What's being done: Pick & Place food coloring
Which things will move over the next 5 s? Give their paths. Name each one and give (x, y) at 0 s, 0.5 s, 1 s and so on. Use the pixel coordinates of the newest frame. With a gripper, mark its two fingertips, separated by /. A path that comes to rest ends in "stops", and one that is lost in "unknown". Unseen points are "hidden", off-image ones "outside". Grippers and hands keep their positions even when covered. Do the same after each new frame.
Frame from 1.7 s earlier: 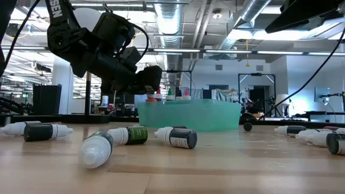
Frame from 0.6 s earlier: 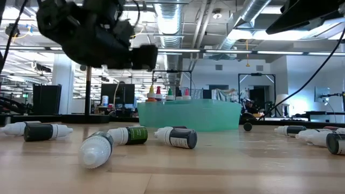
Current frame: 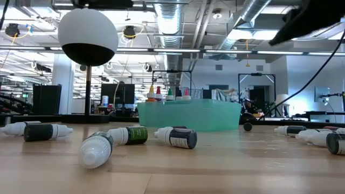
red food coloring bottle with white cap: (335, 130) (335, 130) (335, 130) (335, 130) (335, 130) (338, 130) (343, 130) (334, 122) (261, 80) (223, 70) (222, 76)
robot's left gripper: (127, 6)/(133, 5) (105, 22)/(104, 19) (124, 34)/(122, 34) (129, 45)/(126, 43) (129, 45)/(127, 43) (129, 45)/(127, 43) (129, 45)/(126, 43) (129, 45)/(126, 43) (129, 45)/(127, 43) (131, 42)/(129, 39) (133, 37)/(129, 31)
robot's right gripper: (275, 42)/(270, 44) (273, 72)/(272, 75) (293, 87)/(294, 90) (332, 123)/(334, 124) (332, 124)/(334, 125) (343, 138)/outside outside (329, 131)/(329, 132) (236, 67)/(237, 68) (214, 71)/(216, 71) (215, 76)/(217, 77)

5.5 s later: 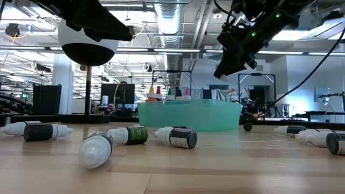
robot's left gripper: (132, 37)/(129, 31) (133, 35)/(129, 30) (133, 34)/(128, 29) (112, 49)/(100, 38) (72, 80)/(63, 64) (71, 116)/(62, 106) (59, 129)/(47, 124) (63, 127)/(51, 122) (54, 144)/(39, 144) (55, 146)/(37, 148) (58, 145)/(41, 147)
robot's right gripper: (215, 76)/(217, 77) (214, 76)/(217, 77) (206, 95)/(211, 96) (212, 61)/(214, 63) (242, 38)/(237, 43) (249, 34)/(243, 39) stops

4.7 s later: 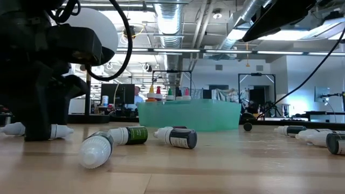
black food coloring bottle with white cap: (47, 132) (47, 132) (47, 132) (47, 132) (47, 132) (47, 132) (47, 132) (48, 131) (56, 128) (72, 122) (122, 99)
robot's left gripper: (60, 144)/(43, 146) (58, 145)/(41, 147) (58, 145)/(42, 147) (65, 144)/(49, 145) (49, 148)/(30, 149) (28, 152)/(3, 154) (28, 152)/(15, 153) (32, 151)/(20, 152) (58, 134)/(47, 135) (66, 131)/(57, 132) (124, 101)/(120, 102)

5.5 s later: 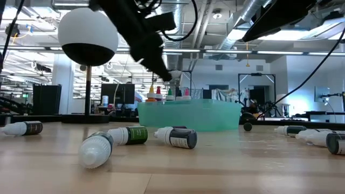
black food coloring bottle with white cap: (171, 76) (180, 71) hidden hidden hidden hidden hidden hidden hidden hidden hidden
robot's left gripper: (169, 78)/(170, 80) (182, 72)/(184, 73) (184, 71)/(186, 72) (184, 71)/(187, 71) (173, 78)/(171, 77) (168, 72)/(165, 70) (167, 72)/(164, 69) (167, 72)/(164, 69) (166, 73)/(162, 70) (163, 75)/(160, 72) (163, 75)/(160, 72)
robot's right gripper: (250, 35)/(244, 40) (250, 35)/(244, 40) (250, 35)/(244, 40) (265, 55)/(259, 59) (295, 104)/(289, 105) (290, 122)/(288, 121) (294, 135)/(291, 133) stops

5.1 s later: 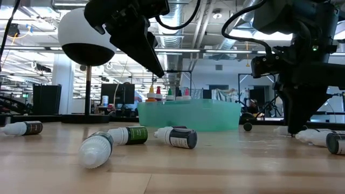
dark food coloring bottle with white label: (291, 131) (288, 131) (286, 131) (284, 131) (284, 131) (284, 131) (284, 131) (269, 105) hidden hidden hidden
robot's right gripper: (292, 134)/(289, 132) (287, 133)/(284, 132) (285, 132)/(284, 131) (284, 132)/(282, 132) (291, 145)/(286, 143) (288, 141)/(285, 140) (286, 141)/(283, 139) (277, 120)/(274, 120) (215, 81)/(216, 81) (213, 91)/(215, 91) (228, 94)/(229, 93)

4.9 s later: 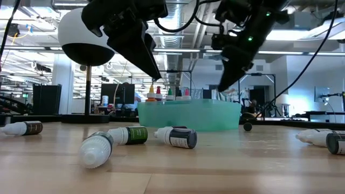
dark food coloring bottle with white cap: (247, 127) (247, 127) (247, 127) (263, 127) (279, 127) (294, 128) (294, 128) (294, 128) (294, 128) (294, 128) (291, 124)
robot's right gripper: (219, 92)/(221, 91) (245, 95)/(245, 94) (244, 112)/(244, 108) (240, 114)/(244, 112) (246, 124)/(250, 121) (262, 123)/(265, 119) (282, 123)/(285, 118) (298, 137)/(300, 132) (296, 136)/(297, 132) (296, 135)/(296, 134) (294, 132)/(294, 131)

